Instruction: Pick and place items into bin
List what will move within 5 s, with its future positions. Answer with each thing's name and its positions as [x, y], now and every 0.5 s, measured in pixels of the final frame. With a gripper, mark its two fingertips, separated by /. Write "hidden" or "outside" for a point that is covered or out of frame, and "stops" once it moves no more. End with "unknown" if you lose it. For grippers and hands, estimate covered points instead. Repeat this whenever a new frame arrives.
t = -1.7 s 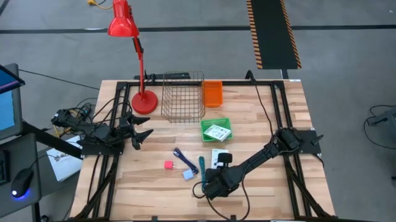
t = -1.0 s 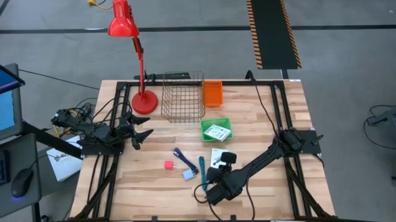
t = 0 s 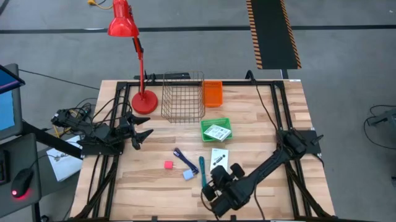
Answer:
robot's left gripper: [150, 119]/[153, 130] [151, 121]/[153, 129] [149, 118]/[151, 122] [146, 114]/[149, 116] [154, 127]/[151, 134] [168, 136]/[168, 147] [184, 149]/[184, 161] [188, 155]/[187, 160] [188, 154]/[187, 160] [188, 154]/[187, 160] [189, 151]/[188, 156]
robot's right gripper: [214, 174]/[214, 174] [213, 175]/[213, 175] [226, 172]/[226, 172] [239, 158]/[239, 158] [252, 143]/[252, 143] [243, 156]/[243, 156] [234, 167]/[234, 167] [223, 171]/[223, 171] [223, 172]/[223, 172] [224, 173]/[224, 173] [227, 177]/[227, 177]

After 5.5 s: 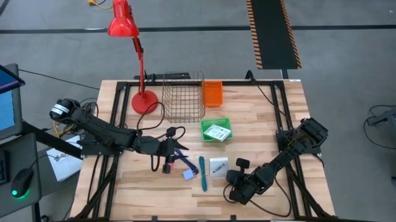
robot's left gripper: [189, 150]/[189, 155] [195, 161]/[194, 166] [199, 163]/[198, 168] [200, 159]/[199, 164] [201, 153]/[201, 158] [202, 152]/[202, 156] [207, 161]/[208, 165] [208, 159]/[208, 163] [206, 157]/[207, 161] stops
robot's right gripper: [228, 178]/[228, 178] [223, 175]/[223, 175] [223, 168]/[223, 168] [224, 170]/[224, 170] [225, 171]/[225, 171] [225, 171]/[225, 171] [224, 171]/[224, 171] stops

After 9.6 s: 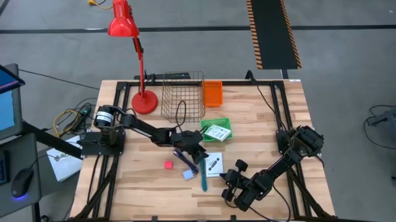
white product box: [215, 165] [215, 165] [215, 165] [215, 165] [215, 165] [215, 165] [216, 165] [216, 168] [217, 168] [215, 151] [213, 134]
robot's left gripper: [206, 150]/[209, 155] [204, 150]/[207, 155] [204, 150]/[207, 155] [203, 158]/[205, 162] [204, 150]/[207, 155] [207, 156]/[210, 161] [208, 157]/[211, 161] [211, 162]/[212, 164] [214, 165]/[214, 166] [214, 156]/[214, 157] [208, 125]/[208, 126]
robot's right gripper: [222, 175]/[222, 175] [222, 175]/[222, 175] [222, 175]/[222, 175] [222, 175]/[222, 175] [223, 175]/[223, 175] [223, 176]/[223, 176] [224, 176]/[224, 176] [224, 176]/[224, 176] [224, 177]/[224, 177] [233, 172]/[233, 172] [236, 168]/[236, 168]

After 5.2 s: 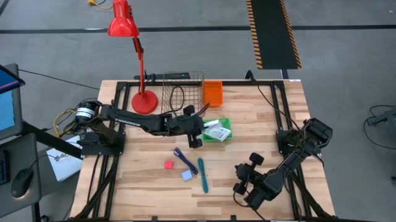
robot's left gripper: [208, 125]/[208, 126] [211, 123]/[211, 128] [210, 124]/[211, 131] [174, 126]/[173, 134] [157, 148]/[156, 156] [157, 153]/[156, 160] [162, 163]/[160, 170] [165, 160]/[164, 167] stops
robot's right gripper: [235, 166]/[235, 166] [235, 166]/[235, 166] [234, 167]/[234, 167] [221, 169]/[221, 169] stops

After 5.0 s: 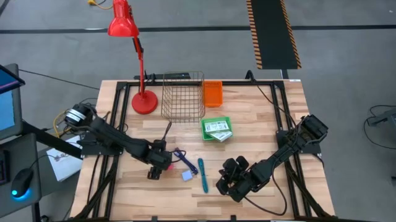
pink-red plug charger: [169, 165] [169, 165] hidden hidden hidden hidden [179, 145] [186, 141] [186, 139] [186, 136] [186, 135]
robot's left gripper: [165, 158]/[163, 168] [168, 160]/[165, 170] [169, 159]/[166, 169] [169, 159]/[167, 168] [168, 161]/[167, 166] [171, 153]/[170, 158] [177, 140]/[177, 145] [183, 136]/[183, 142] [183, 134]/[183, 140] stops
robot's right gripper: [219, 171]/[219, 171] [220, 171]/[220, 171] [219, 171]/[219, 171] [219, 171]/[219, 171] [219, 171]/[219, 171] [208, 168]/[208, 168] [202, 153]/[202, 153] [197, 141]/[200, 139] [192, 137]/[197, 134] [182, 138]/[188, 134] [182, 137]/[186, 134]

